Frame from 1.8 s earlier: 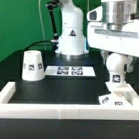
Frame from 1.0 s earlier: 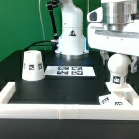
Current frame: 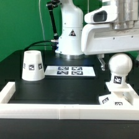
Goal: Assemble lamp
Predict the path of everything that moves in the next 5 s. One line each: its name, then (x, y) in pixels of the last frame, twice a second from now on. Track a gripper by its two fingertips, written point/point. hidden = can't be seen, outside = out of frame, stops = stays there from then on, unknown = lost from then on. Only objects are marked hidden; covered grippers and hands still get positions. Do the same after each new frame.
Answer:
gripper: (108, 69)/(134, 67) (110, 70)/(131, 66) (116, 70)/(125, 65) (119, 71)/(121, 66) (116, 74)/(119, 68) (116, 73)/(118, 69) (110, 72)/(126, 69) (108, 71)/(128, 71) (107, 70)/(129, 72) (110, 68)/(127, 73) (114, 68)/(125, 73)

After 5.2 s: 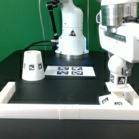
gripper: (115, 67)/(126, 74) (114, 67)/(131, 73) (112, 67)/(137, 69) (109, 69)/(136, 67) (108, 71)/(132, 67) (111, 71)/(127, 67) (119, 72)/(123, 67) (120, 73)/(120, 68) (116, 72)/(122, 69) (111, 71)/(127, 69) (108, 70)/(128, 70)

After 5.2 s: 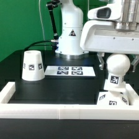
gripper: (106, 69)/(128, 70) (105, 68)/(130, 71) (106, 67)/(133, 70) (98, 45)/(123, 46) (68, 46)/(91, 46) (62, 52)/(85, 52) (58, 52)/(79, 52) (35, 47)/(54, 46) (34, 52)/(53, 51) (34, 55)/(52, 55) (34, 58)/(52, 58)

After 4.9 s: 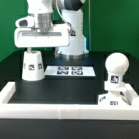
white lamp shade: (33, 66) (34, 65) (37, 62) (50, 52) (55, 48) (60, 44) (70, 36) (80, 31) (95, 31) (113, 36) (116, 47)
gripper: (34, 58)/(52, 58) (41, 58)/(45, 58) (45, 57)/(47, 57) (63, 43)/(64, 43) (64, 41)/(66, 41) (73, 34)/(75, 34) (87, 20)/(89, 20) (89, 21)/(90, 21) (109, 20)/(111, 20) (128, 23)/(130, 23) (128, 36)/(130, 36)

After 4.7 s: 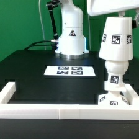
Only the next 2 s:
white lamp base: (114, 98) (113, 97) (110, 97) (102, 96) (98, 96)
white lamp shade: (117, 40) (115, 52) (111, 60) (104, 68) (101, 71)
gripper: (130, 28)/(131, 27) (127, 41)/(129, 41) (124, 50)/(126, 50) (115, 52)/(125, 51) (98, 41)/(123, 38)

